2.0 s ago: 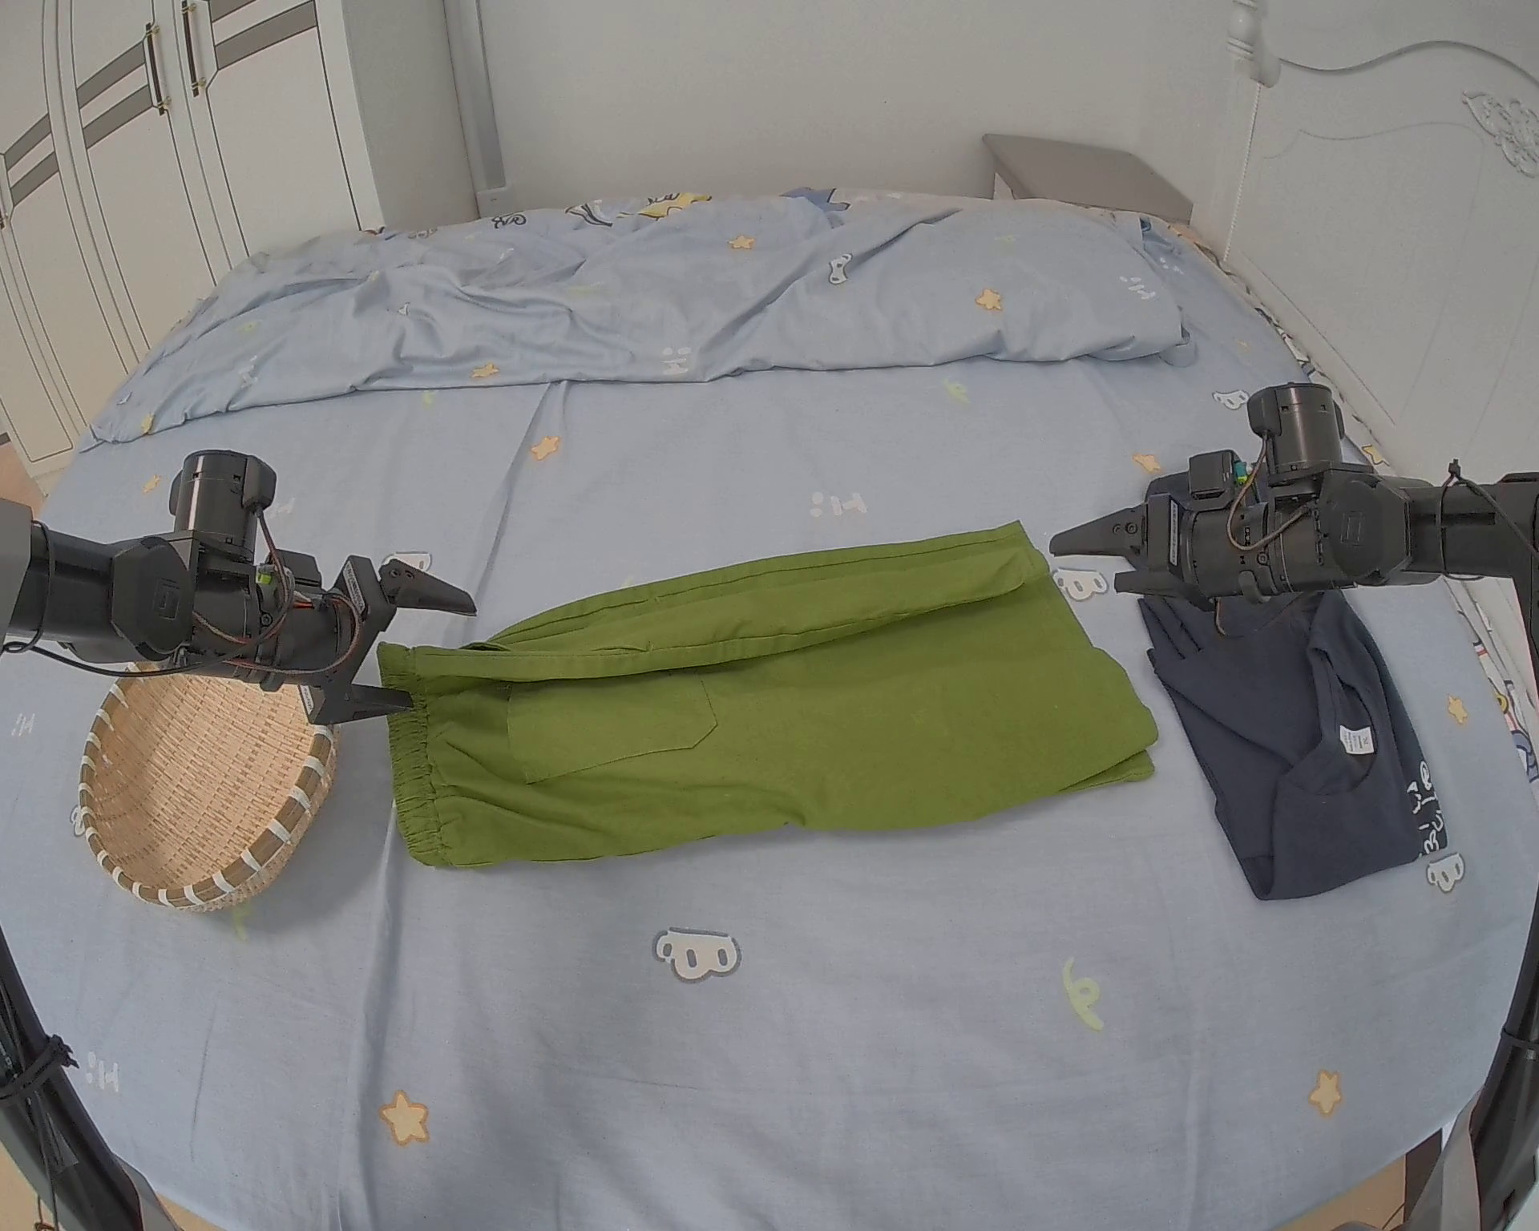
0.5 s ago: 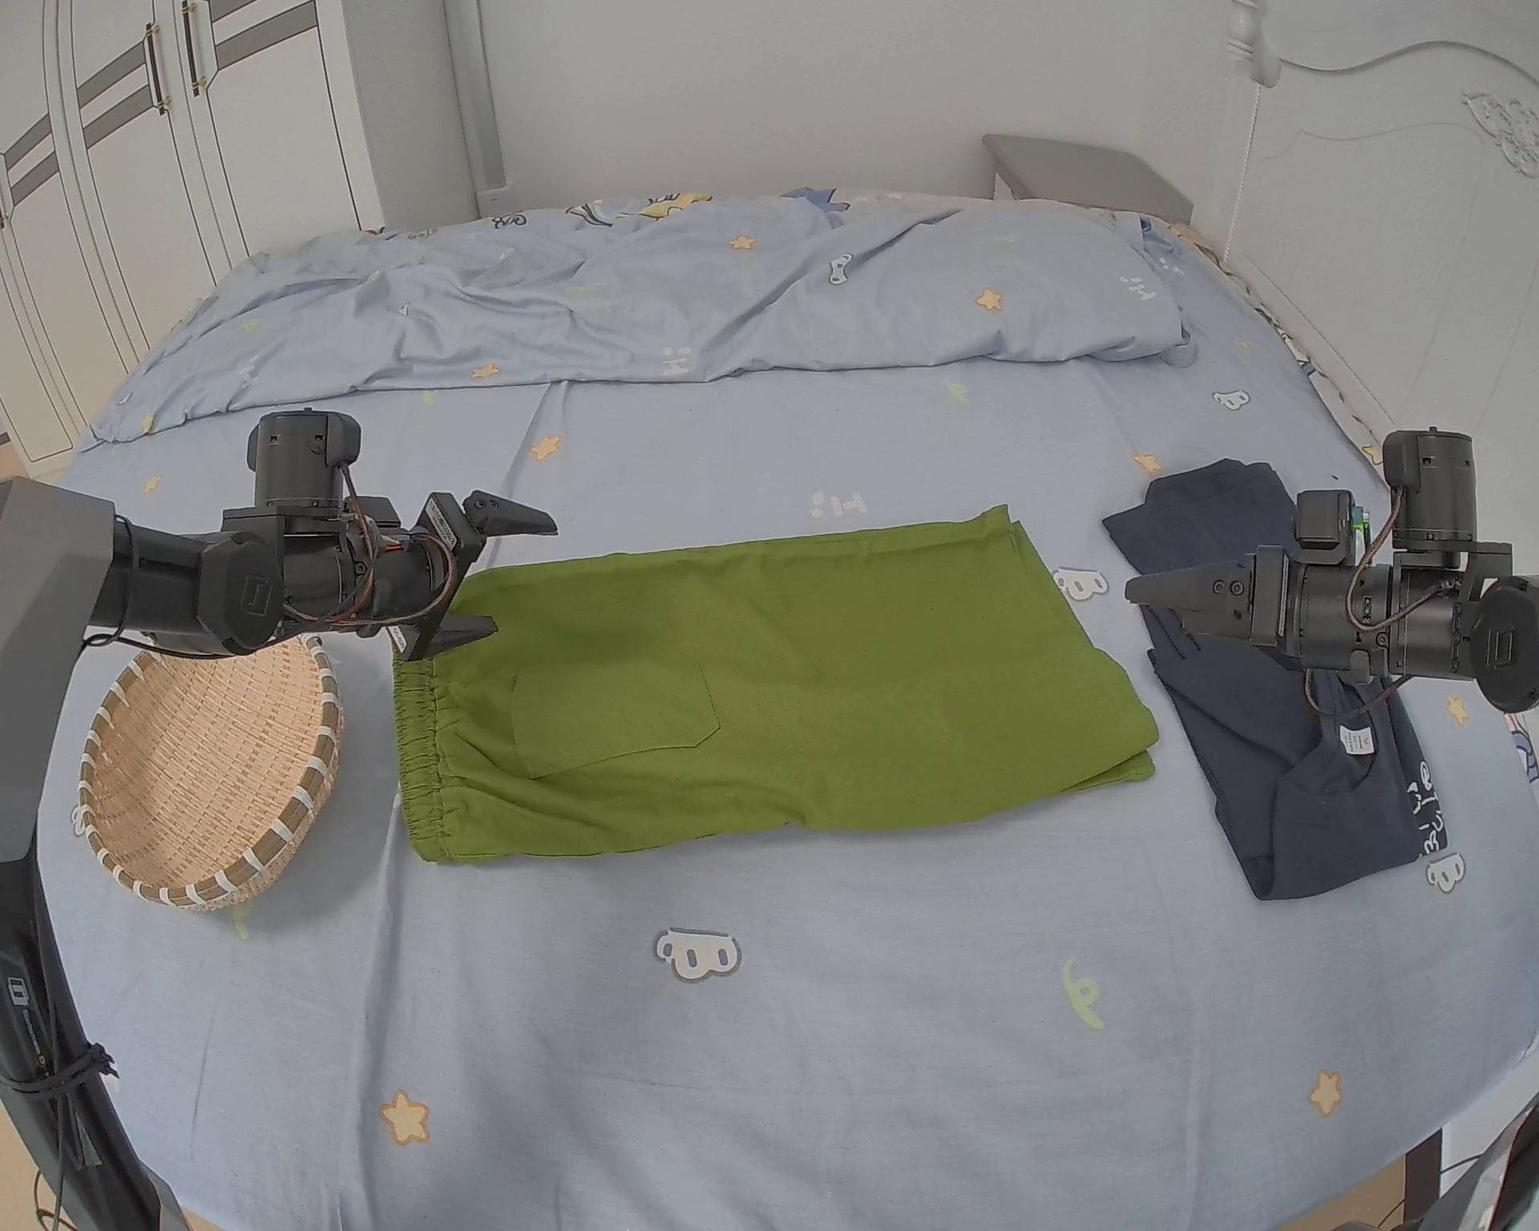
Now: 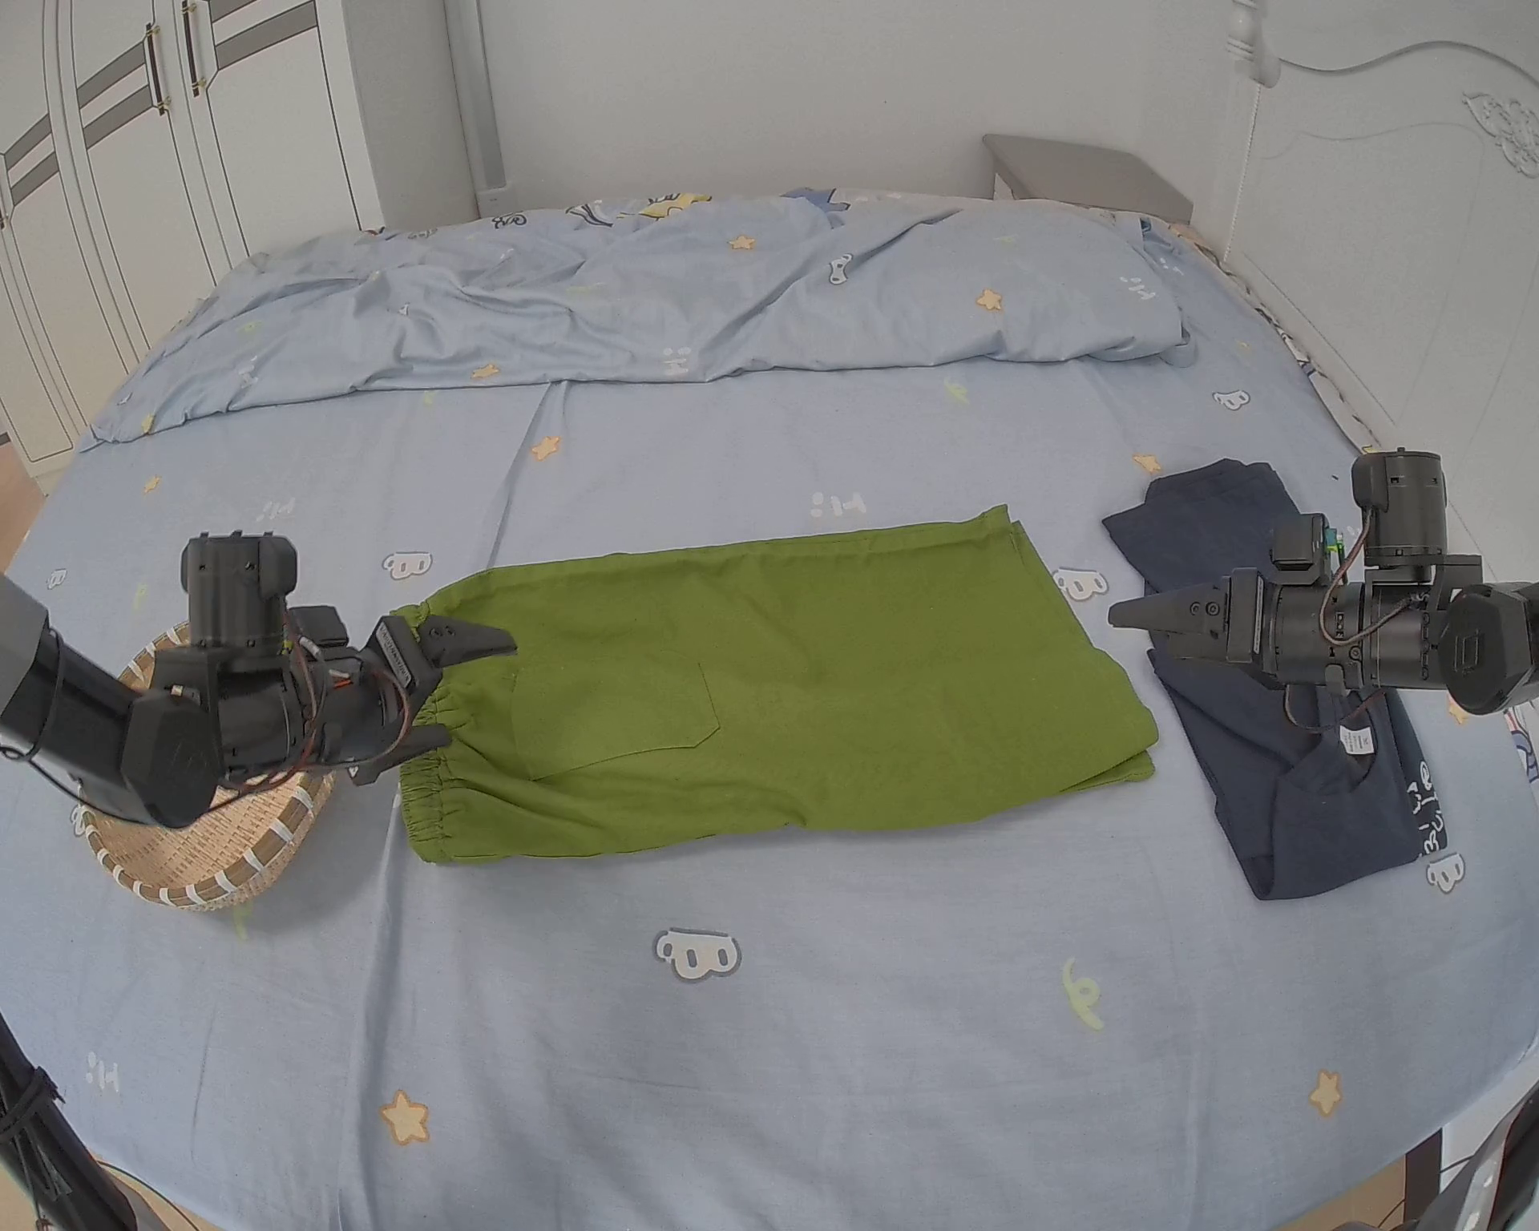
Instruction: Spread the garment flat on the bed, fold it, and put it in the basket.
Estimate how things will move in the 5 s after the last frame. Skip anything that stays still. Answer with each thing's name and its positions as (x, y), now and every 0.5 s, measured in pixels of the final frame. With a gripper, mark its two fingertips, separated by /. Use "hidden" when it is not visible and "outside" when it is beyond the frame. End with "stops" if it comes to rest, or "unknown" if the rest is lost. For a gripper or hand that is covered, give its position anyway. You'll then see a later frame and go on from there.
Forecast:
green shorts: (760, 690) (760, 690) (760, 690) (760, 690) (760, 690) (757, 692) (754, 694) (753, 695) (753, 695) (765, 772) (765, 916)
robot's left gripper: (442, 724)/(502, 640) (393, 755)/(460, 684) (408, 769)/(478, 706) (411, 778)/(481, 719) (468, 757)/(527, 689) (506, 734)/(512, 723) (486, 745)/(493, 734) (483, 737)/(491, 726) (485, 737)/(493, 726) (464, 823)/(474, 814) (418, 927)/(428, 923)
robot's right gripper: (1106, 620)/(1162, 647) (1101, 628)/(1158, 656) (1100, 630)/(1157, 657) (1098, 633)/(1155, 660) (1101, 630)/(1158, 657) (1104, 635)/(1161, 664) (1103, 697)/(1162, 728) (1066, 725)/(1121, 757) (1099, 736)/(1103, 741) (1130, 803)/(1134, 807) (1158, 1034)/(1162, 1035)

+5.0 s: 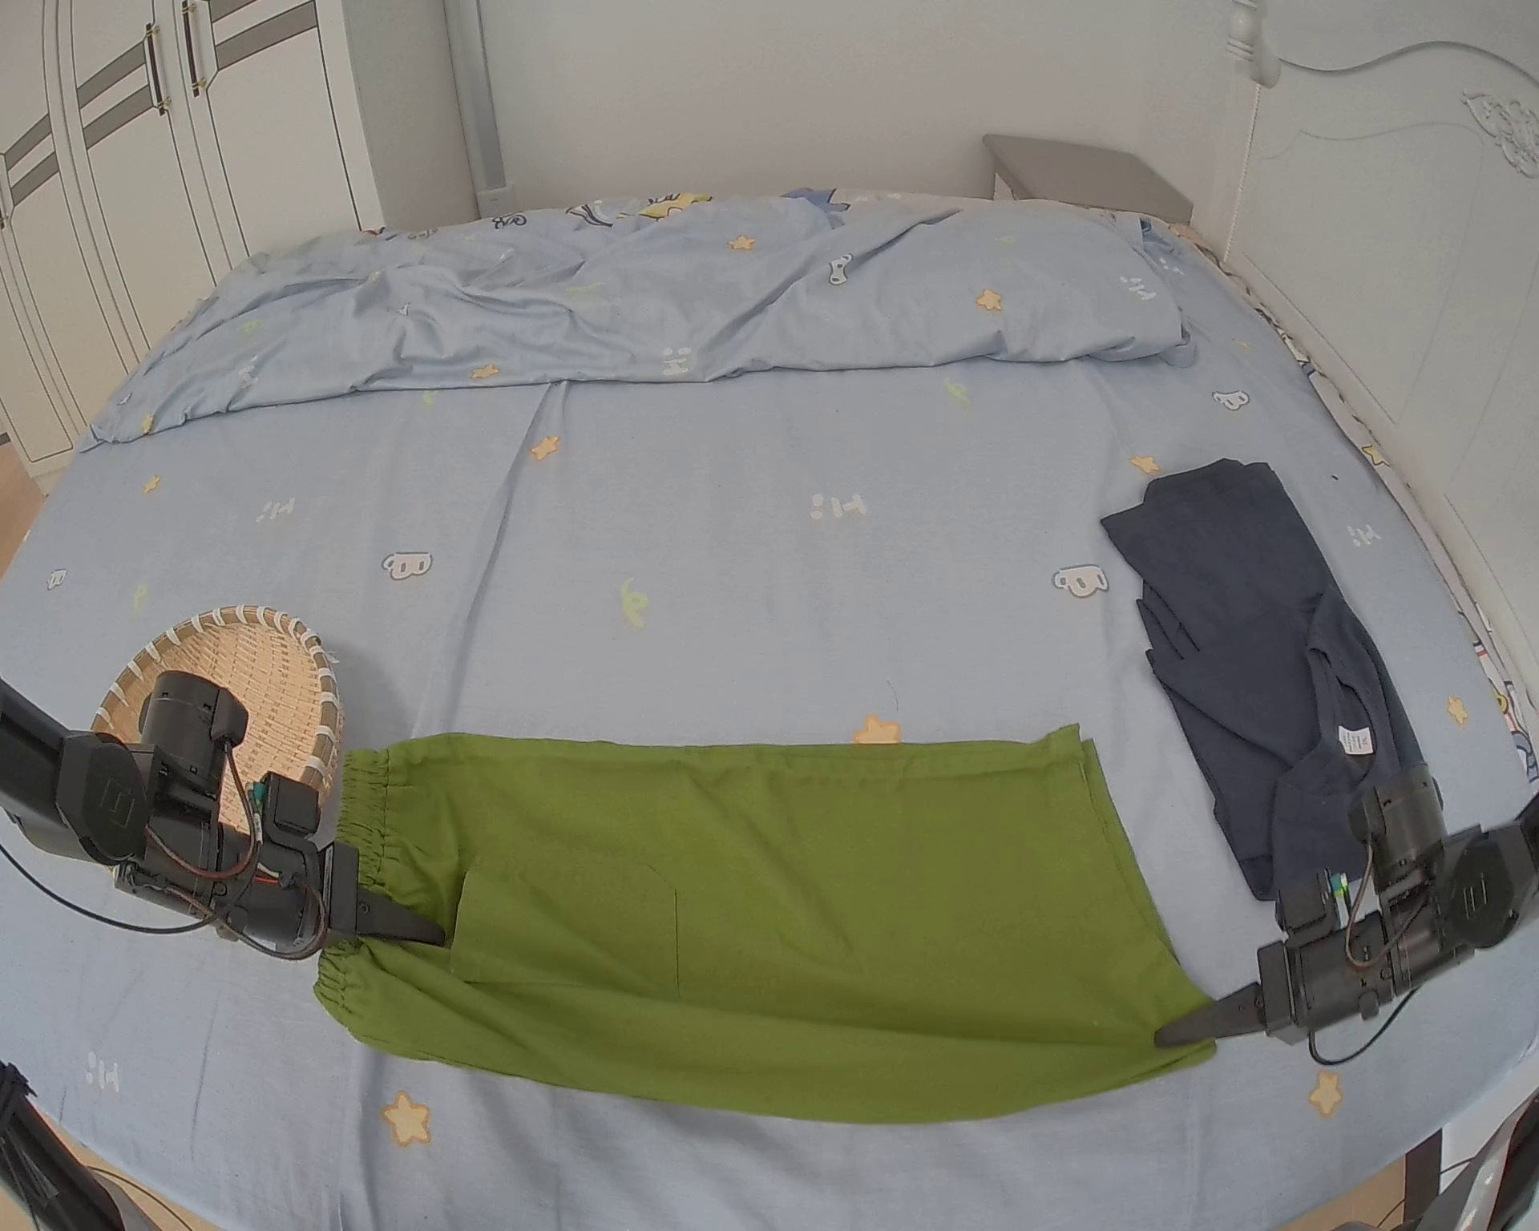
green shorts: (765, 916) (754, 964) (726, 976) (685, 963) (645, 950) (699, 944) (792, 971) (832, 996) (850, 1008) stops
robot's left gripper: (418, 927)/(428, 923) (409, 977)/(419, 976) (357, 940)/(370, 940) (279, 885)/(292, 888) (312, 856)/(329, 865) (476, 852)/(500, 862) (715, 921)/(742, 935) (847, 976)/(873, 990) (902, 946)/(1071, 1010) (891, 926)/(1073, 940) (594, 930)/(710, 901)
robot's right gripper: (1158, 1034)/(1162, 1035) (1144, 1108)/(1175, 1103) (1173, 987)/(1219, 987) (1204, 886)/(1246, 886) (1209, 882)/(1250, 881) (1207, 885)/(1249, 884) (1205, 889)/(1247, 887) (1203, 896)/(1247, 893) (1202, 898)/(1245, 895) (1175, 909)/(1221, 899) (950, 957)/(1030, 920)

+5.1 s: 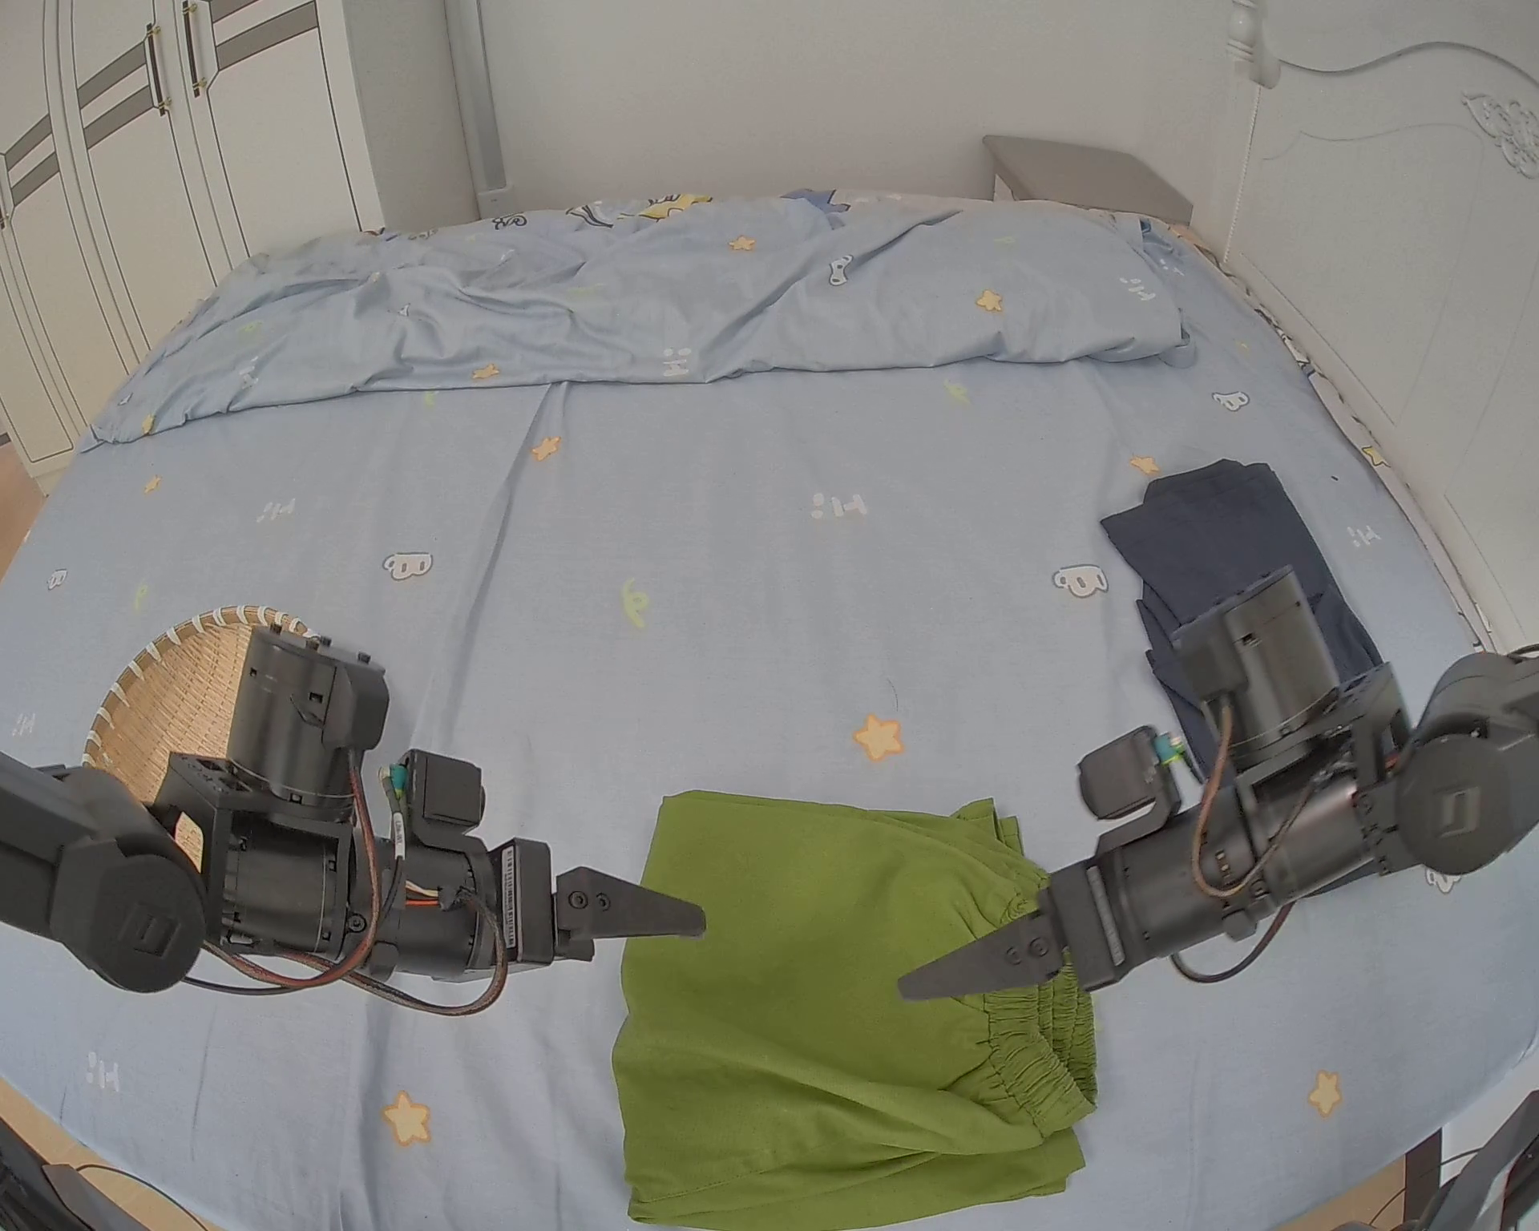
green shorts: (854, 1010) (854, 1010) (869, 1008) (886, 1005) (894, 1003) (840, 967) (752, 884) (682, 783) (676, 765) (655, 777) (571, 732)
robot's left gripper: (587, 935)/(692, 908) (612, 967)/(707, 945) (659, 1009)/(749, 988) (720, 1035)/(812, 1023) (774, 1038)/(839, 1027) (760, 1016)/(768, 1013) (695, 840)/(704, 836) (629, 710)/(636, 705) (629, 702)/(637, 698) (622, 724)/(630, 721) (562, 686)/(570, 686)
robot's right gripper: (903, 984)/(992, 943) (873, 1129)/(962, 1078) (940, 1149)/(1017, 1104) (972, 1125)/(1042, 1091) (975, 1114)/(1042, 1081) (965, 1008)/(1035, 998) (1026, 753)/(1088, 788) (1056, 709)/(1114, 752) (1059, 704)/(1117, 748) (1060, 706)/(1118, 749) (1069, 695)/(1125, 738)

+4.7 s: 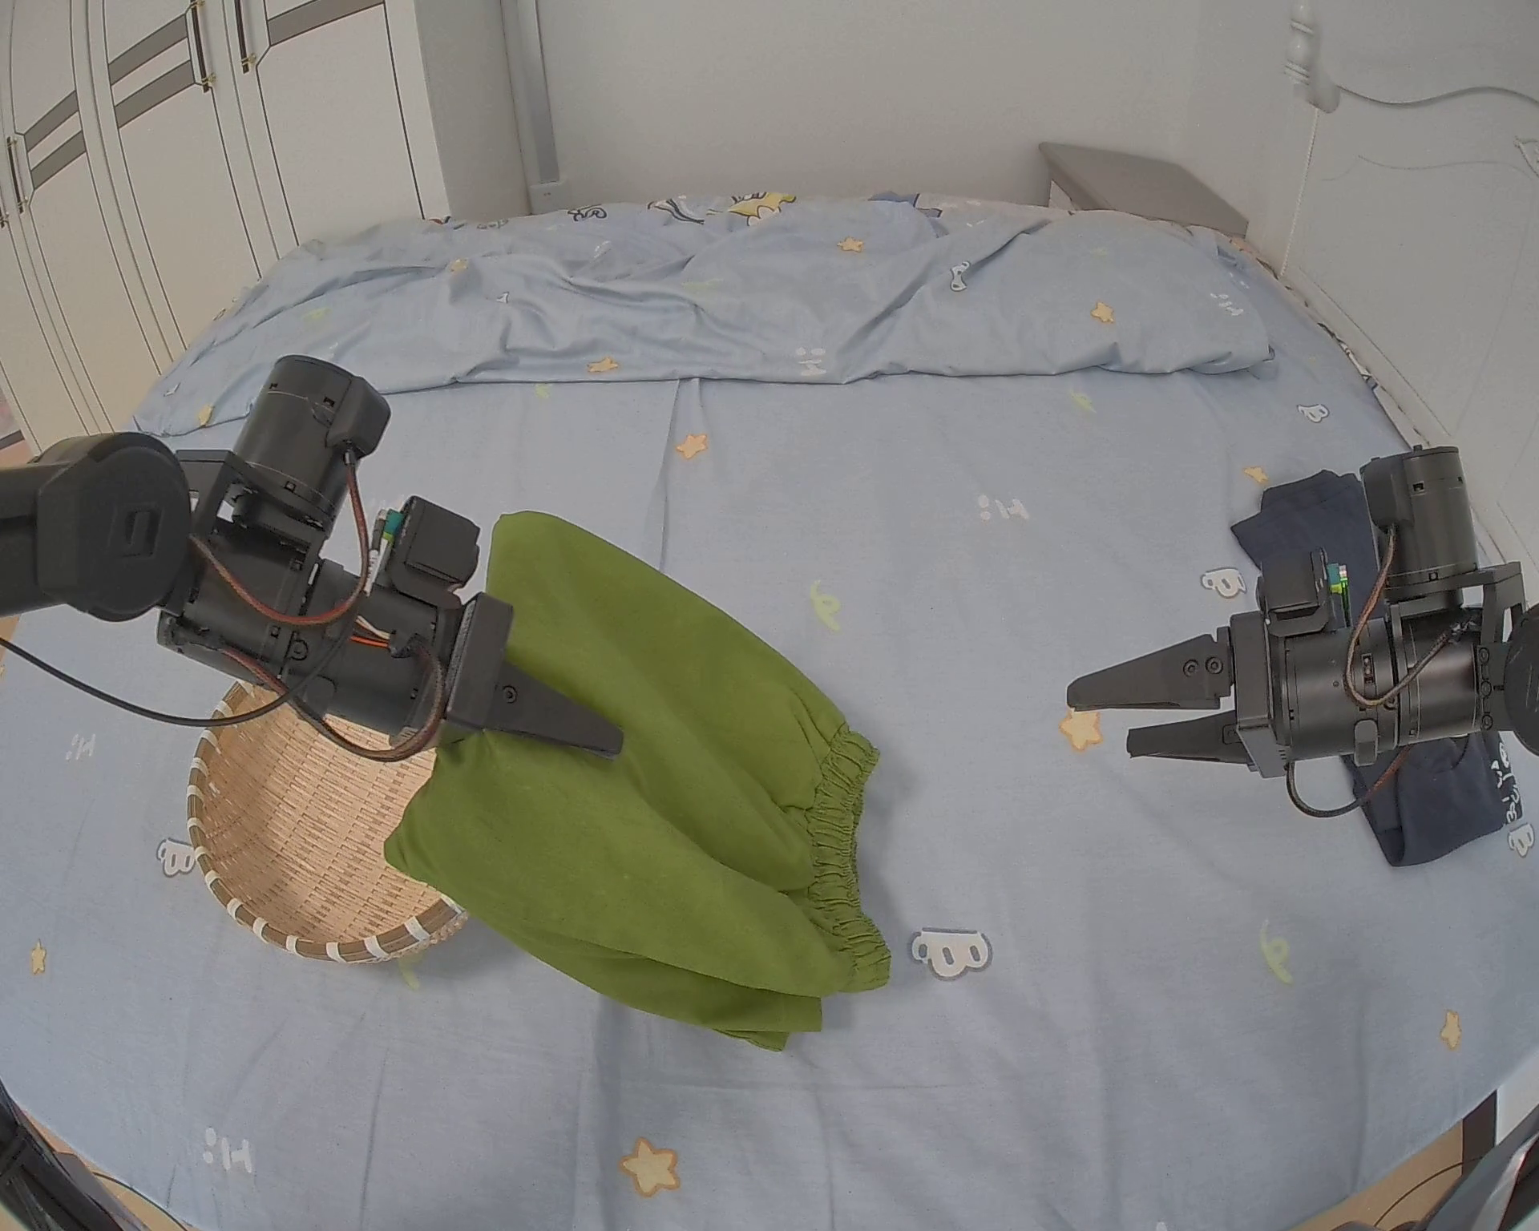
green shorts: (640, 784) (526, 697) (412, 611) (390, 707) (392, 767) stops
robot's left gripper: (603, 727)/(611, 725) (518, 639)/(526, 640) (329, 458)/(336, 455) (287, 631)/(293, 627) (286, 801)/(293, 795) (359, 832)/(366, 827) (347, 872)/(430, 818) (234, 812)/(330, 755) (135, 766)/(235, 741) (33, 952)/(112, 953) (62, 1032)/(161, 1074)
robot's right gripper: (1065, 701)/(1122, 743) (1074, 690)/(1130, 734) (1081, 682)/(1135, 726) (1093, 676)/(1144, 719) (1093, 688)/(1143, 728) (1084, 702)/(1134, 739) (1083, 704)/(1134, 741) (1090, 695)/(1141, 731) (1253, 849)/(1293, 800) (1412, 1022)/(1449, 928) (1427, 1111)/(1485, 1012)

